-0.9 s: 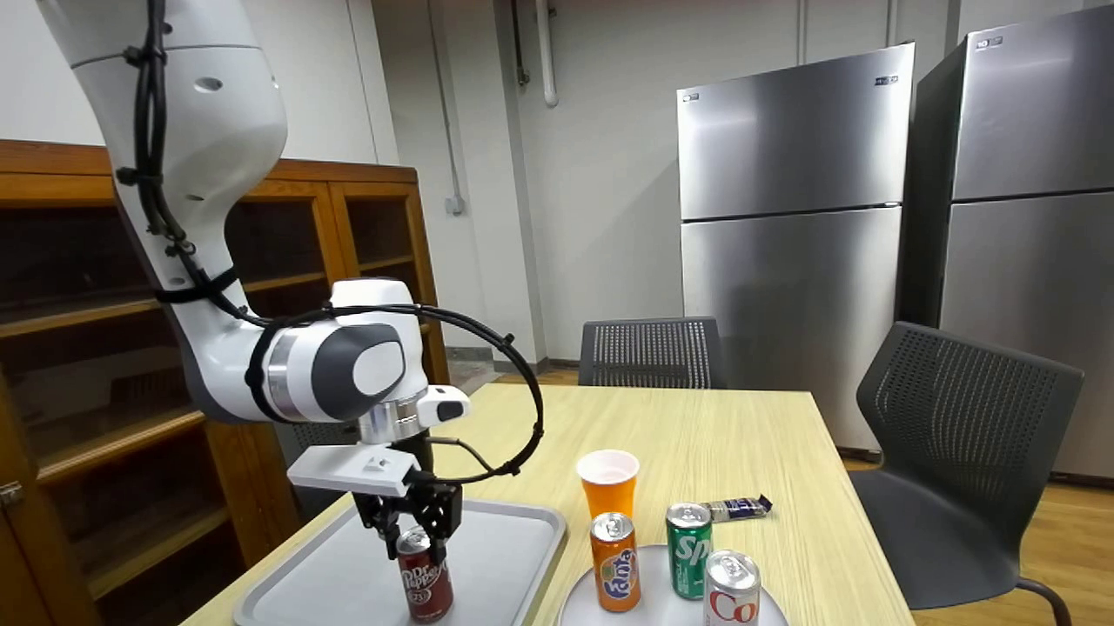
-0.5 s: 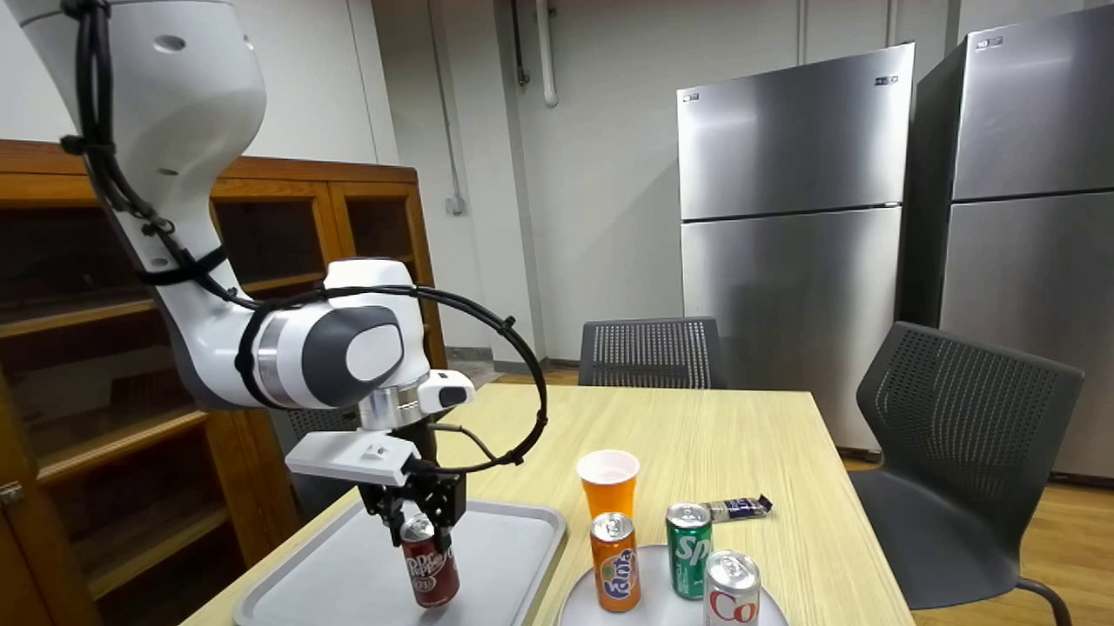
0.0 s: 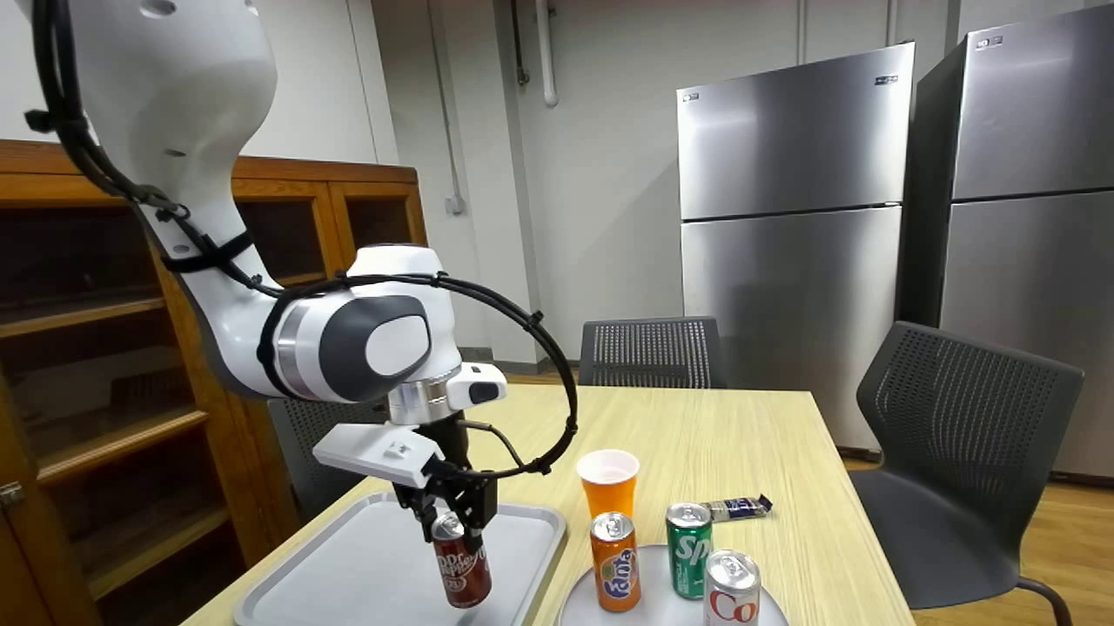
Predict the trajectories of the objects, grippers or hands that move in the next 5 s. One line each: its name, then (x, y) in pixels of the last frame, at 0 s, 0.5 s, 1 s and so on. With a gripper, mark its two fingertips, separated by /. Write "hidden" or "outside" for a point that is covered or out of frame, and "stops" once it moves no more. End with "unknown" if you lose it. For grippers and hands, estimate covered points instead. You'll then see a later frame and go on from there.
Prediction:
dark red Dr Pepper can: (461, 560) (509, 582) (553, 604) (577, 621) (607, 622) (626, 621) (638, 623) stops
gripper: (474, 547)/(434, 538) (525, 569)/(486, 552) (567, 598)/(526, 574) outside/(551, 596) (627, 624)/(584, 593) (646, 623)/(602, 593) (659, 622)/(615, 594) outside/(611, 592) (684, 579)/(618, 544) (685, 495)/(616, 476) (626, 435)/(565, 427)

